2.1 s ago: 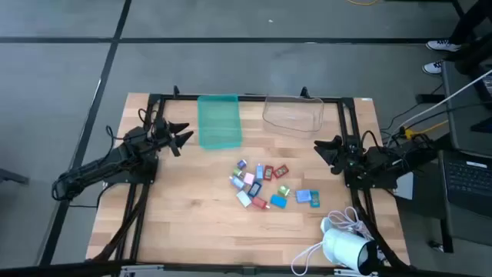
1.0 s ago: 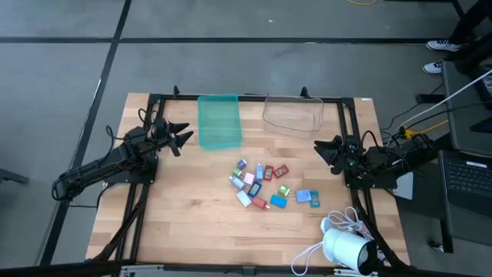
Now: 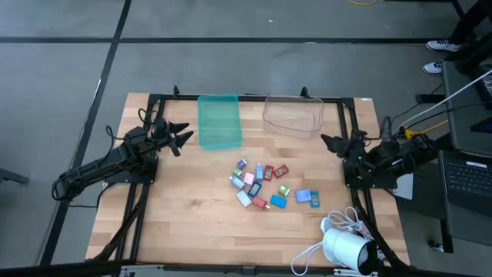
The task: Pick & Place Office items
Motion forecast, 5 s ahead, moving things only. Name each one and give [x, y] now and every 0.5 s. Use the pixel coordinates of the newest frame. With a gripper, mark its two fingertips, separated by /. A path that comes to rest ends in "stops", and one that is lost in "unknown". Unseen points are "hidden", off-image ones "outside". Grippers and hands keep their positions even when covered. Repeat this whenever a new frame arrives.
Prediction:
robot's left gripper: [190, 125]/[194, 132] [190, 125]/[194, 132] [173, 104]/[176, 107] [173, 104]/[174, 106] [178, 108]/[179, 110] [177, 107]/[176, 108] [180, 110]/[178, 110] [200, 120]/[203, 127] [233, 144]/[228, 157] [244, 172]/[238, 183] [242, 178]/[236, 188]
robot's right gripper: [327, 137]/[322, 135] [330, 130]/[324, 130] [302, 114]/[306, 109] [292, 99]/[300, 94] [296, 82]/[307, 78] [290, 74]/[301, 68] [284, 72]/[295, 65] [297, 50]/[307, 45] [294, 49]/[304, 45] [282, 63]/[291, 56] [278, 68]/[287, 60]

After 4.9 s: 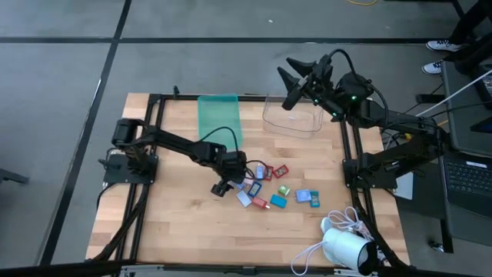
light blue correction fluid bottle: [237, 182] [237, 182] [239, 179] [248, 138] [223, 111] [220, 107] [211, 112] [211, 112] hidden [211, 112] [211, 112]
robot's left gripper: [241, 177]/[235, 188] [239, 182]/[235, 189] [240, 179]/[238, 184] [247, 135]/[247, 140] [220, 107]/[222, 111] [219, 108]/[221, 112] [219, 101]/[223, 107] [235, 99]/[240, 108] [242, 152]/[237, 163] [239, 155]/[242, 166] [240, 155]/[246, 165]
robot's right gripper: [278, 68]/[287, 59] [278, 68]/[286, 60] [279, 66]/[288, 58] [280, 63]/[289, 54] [281, 60]/[290, 52] [282, 59]/[290, 51] [282, 58]/[291, 50] [283, 57]/[292, 49] [281, 58]/[289, 49] [278, 63]/[286, 54] [278, 64]/[285, 54]

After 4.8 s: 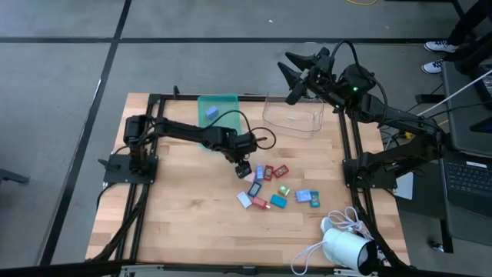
robot's left gripper: [242, 157]/[247, 167] [239, 158]/[244, 168] [237, 160]/[242, 169] [253, 165]/[255, 169] [262, 140]/[265, 145] [235, 102]/[239, 106] [228, 99]/[231, 102] [228, 107]/[232, 111] [223, 112]/[226, 116] [223, 109]/[230, 117] [240, 126]/[239, 139]

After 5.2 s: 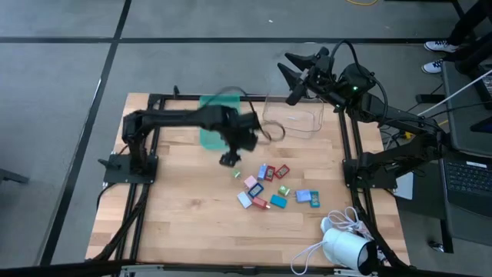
robot's left gripper: [246, 147]/[241, 160] [244, 168]/[240, 180] [240, 169]/[236, 181] [239, 167]/[234, 179] [237, 171]/[233, 181] [238, 170]/[237, 176] [227, 124]/[229, 129] [216, 122]/[219, 126] [217, 129]/[221, 135] [226, 117]/[231, 127] [232, 142]/[234, 154]

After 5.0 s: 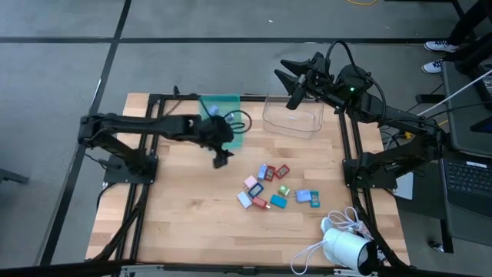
robot's left gripper: [232, 142]/[234, 154] [243, 153]/[250, 162] [250, 155]/[258, 164] [256, 160]/[266, 167] [256, 168]/[268, 173] [259, 174]/[267, 177] [261, 172]/[265, 174] [247, 145]/[251, 148] [232, 111]/[236, 114] [227, 129]/[231, 132] [228, 130]/[233, 133]
robot's right gripper: [275, 70]/[281, 61] [275, 71]/[280, 63] [274, 72]/[280, 65] [276, 74]/[282, 64] [274, 82]/[277, 71] [273, 84]/[277, 73] [273, 83]/[277, 72] [275, 79]/[278, 69] stops

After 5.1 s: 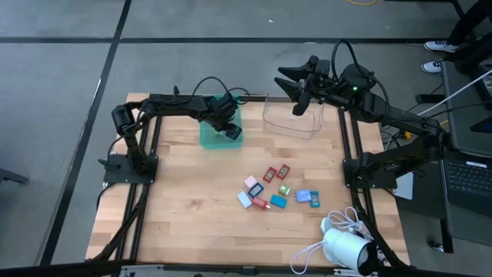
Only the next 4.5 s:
green pencil sharpener: [284, 190] [284, 190] [284, 190] [284, 190] [284, 190] hidden hidden hidden hidden [253, 165]
robot's left gripper: [227, 130]/[234, 134] [237, 114]/[245, 120] [224, 111]/[231, 120] [220, 129]/[227, 139] [222, 132]/[228, 142] [221, 132]/[228, 142] [221, 133]/[227, 143] [219, 133]/[226, 143] [219, 134]/[226, 144] [205, 119]/[213, 129]
robot's right gripper: [275, 78]/[278, 69] [269, 106]/[269, 97] [269, 148]/[274, 139] [287, 182]/[292, 174] [283, 191]/[288, 184] [283, 198]/[287, 190] [279, 192]/[284, 185] [284, 189]/[288, 183] [269, 185]/[273, 180] [248, 154]/[252, 149]

